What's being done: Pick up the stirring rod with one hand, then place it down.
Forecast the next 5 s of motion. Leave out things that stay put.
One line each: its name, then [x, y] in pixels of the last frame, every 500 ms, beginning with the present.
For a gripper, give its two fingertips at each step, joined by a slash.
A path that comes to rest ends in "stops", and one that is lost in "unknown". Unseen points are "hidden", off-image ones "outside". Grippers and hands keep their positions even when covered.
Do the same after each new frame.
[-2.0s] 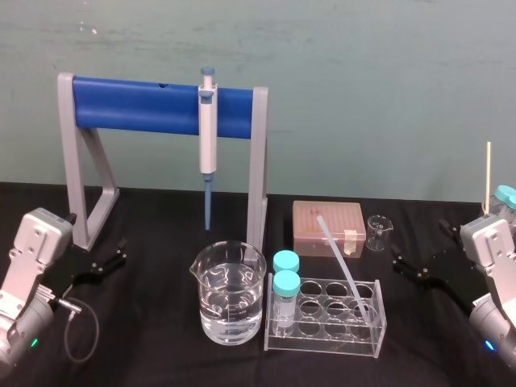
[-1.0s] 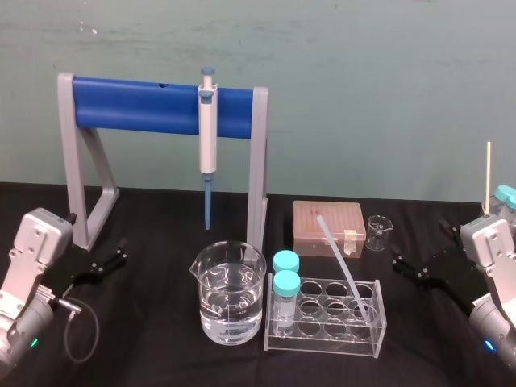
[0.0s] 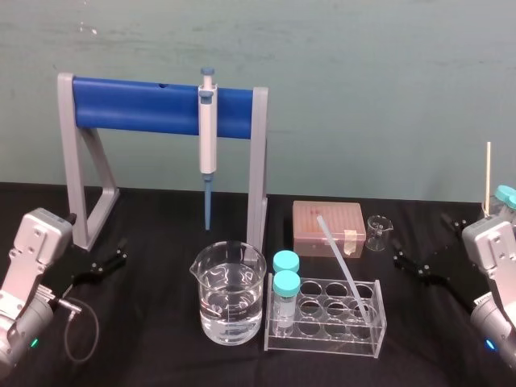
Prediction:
translucent white stirring rod: [344, 271] [344, 271] [344, 271] [344, 271] [344, 271] [344, 271] [344, 271] [344, 271] [347, 267] [349, 266] [351, 262]
robot's right gripper: [394, 240]/[440, 217] [374, 224]/[422, 192] [336, 236]/[380, 195] [321, 240]/[359, 204] [314, 239]/[348, 206] [311, 241]/[343, 210] [311, 242]/[342, 210] [314, 237]/[338, 214] [324, 230]/[332, 221] [328, 228]/[331, 225] [328, 228]/[331, 225]

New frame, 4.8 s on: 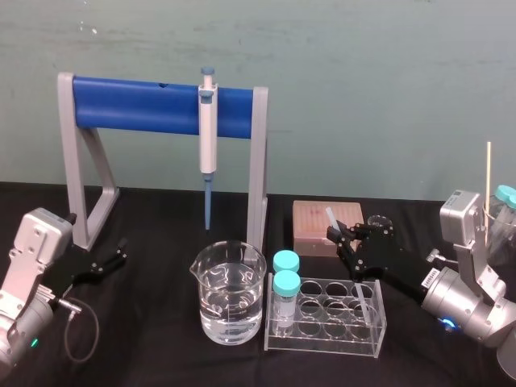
translucent white stirring rod: [349, 266] [353, 255] [368, 225] [383, 195] [392, 203] [393, 207] stops
robot's right gripper: [328, 228]/[331, 225] [335, 214]/[338, 211] [353, 168]/[356, 165] [374, 154]/[378, 151] [386, 163]/[390, 161] stops

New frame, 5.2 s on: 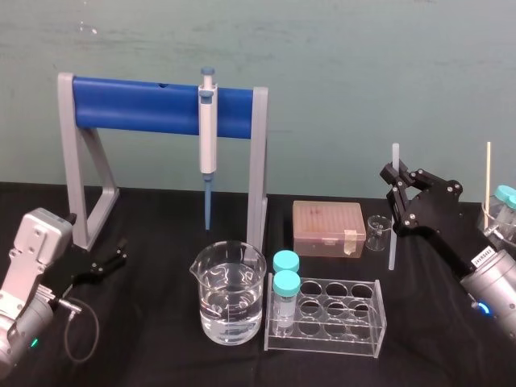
translucent white stirring rod: [393, 207] [377, 219] [364, 230] [354, 241] [350, 251] [349, 260] [349, 261] [346, 270] stops
robot's right gripper: [386, 165]/[390, 162] [368, 178]/[372, 175] [348, 191]/[351, 188] [336, 204]/[340, 201] [336, 215]/[340, 211] [332, 225]/[335, 221] [332, 225]/[335, 222] [326, 228]/[337, 215] [317, 235]/[344, 206] [315, 238]/[346, 204] [325, 204]/[365, 167]

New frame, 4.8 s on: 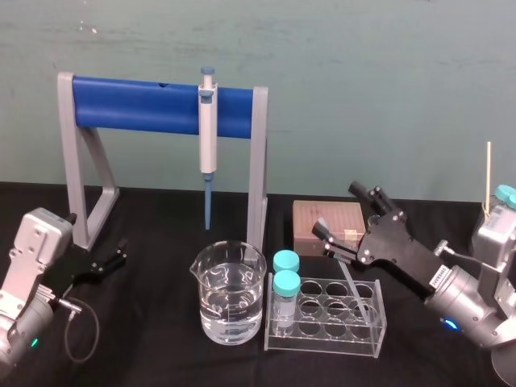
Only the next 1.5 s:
robot's right gripper: [314, 223]/[349, 185] [362, 180]/[408, 154] [384, 213]/[427, 196] [378, 239]/[419, 224]

